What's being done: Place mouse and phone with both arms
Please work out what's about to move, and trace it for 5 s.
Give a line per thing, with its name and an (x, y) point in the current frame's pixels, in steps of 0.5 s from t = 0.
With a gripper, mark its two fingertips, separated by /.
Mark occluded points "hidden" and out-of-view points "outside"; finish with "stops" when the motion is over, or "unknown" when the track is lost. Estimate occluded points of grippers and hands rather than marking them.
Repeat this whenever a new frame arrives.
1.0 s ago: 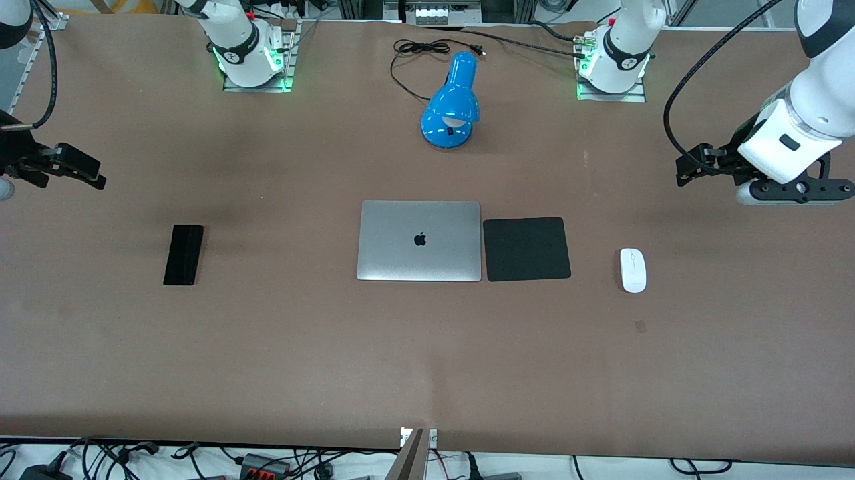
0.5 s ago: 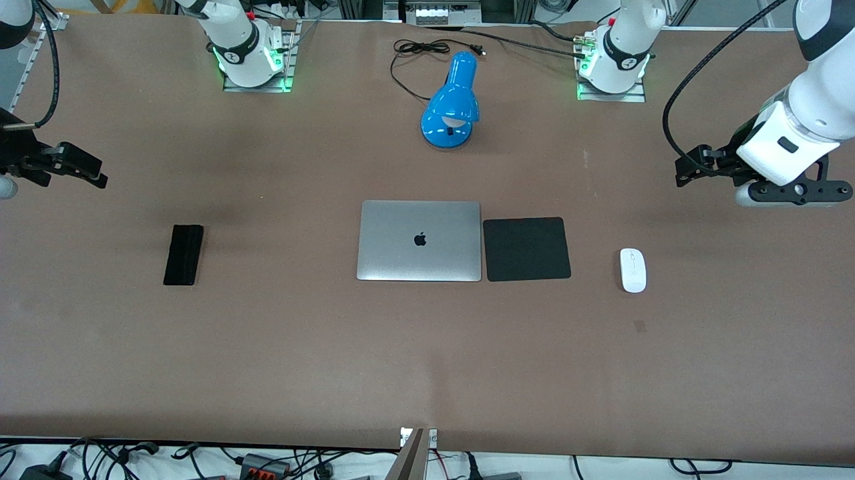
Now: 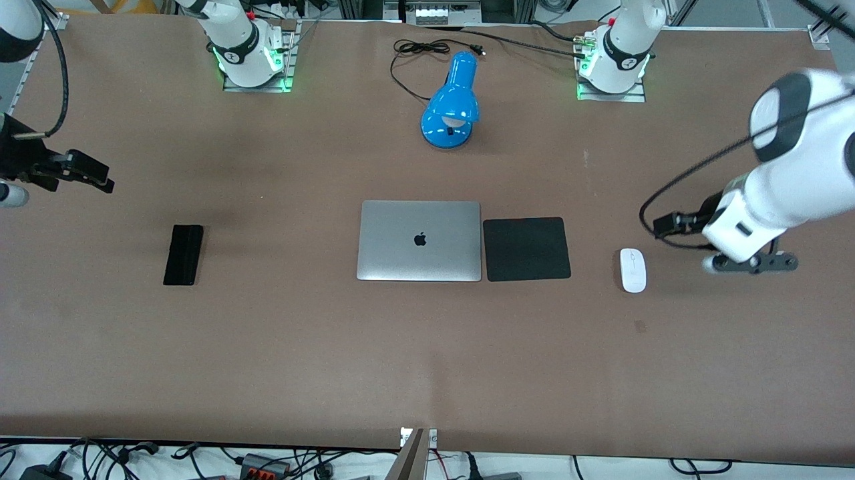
black phone: (183, 255) (183, 255) (183, 255) (183, 255) (183, 255) (183, 255) (183, 255) (199, 264) (290, 258) (316, 252) (319, 249)
white computer mouse: (633, 269) (633, 269) (633, 269) (633, 269) (633, 269) (632, 269) (631, 269) (614, 265) (552, 248) hidden (524, 243)
robot's left gripper: (657, 234)/(703, 233) (634, 272)/(674, 270) (622, 268)/(659, 268) (610, 263)/(645, 264) (615, 267)/(650, 268) (612, 268)/(645, 269) (616, 270)/(638, 271) (600, 263)/(623, 265) (537, 243)/(560, 246) (510, 236)/(532, 239) (510, 243)/(536, 245)
robot's right gripper: (59, 188)/(109, 189) (106, 233)/(149, 235) (151, 254)/(185, 258) (158, 253)/(192, 256) (161, 253)/(195, 256) (167, 254)/(200, 256) (171, 255)/(198, 256) (185, 265)/(214, 266) (277, 258)/(306, 259) (301, 252)/(328, 253) (299, 253)/(332, 255)

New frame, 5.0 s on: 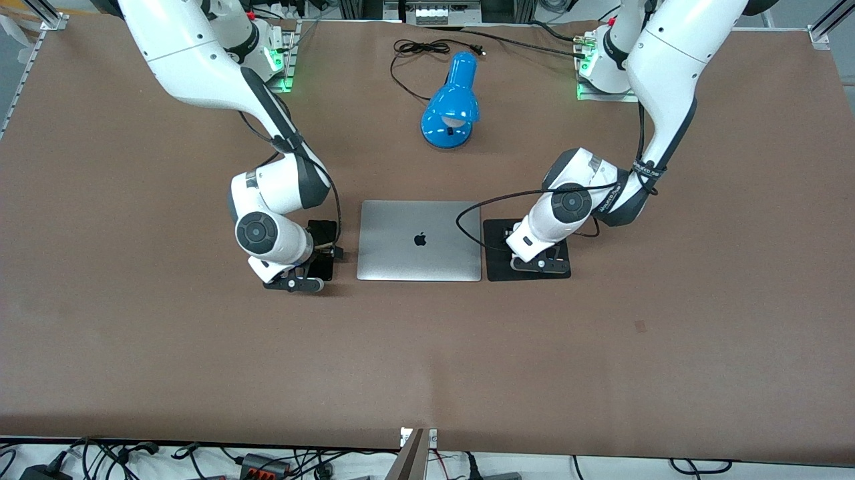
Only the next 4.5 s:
robot's left gripper: (510, 243)/(537, 245) (548, 251)/(587, 250) (642, 215)/(692, 211) (664, 204)/(713, 200) (689, 180)/(741, 181) stops
robot's right gripper: (298, 254)/(332, 256) (241, 255)/(281, 259) (129, 252)/(176, 258) (29, 240)/(83, 241) (45, 219)/(98, 220) (56, 195)/(108, 196) (57, 188)/(109, 189) stops

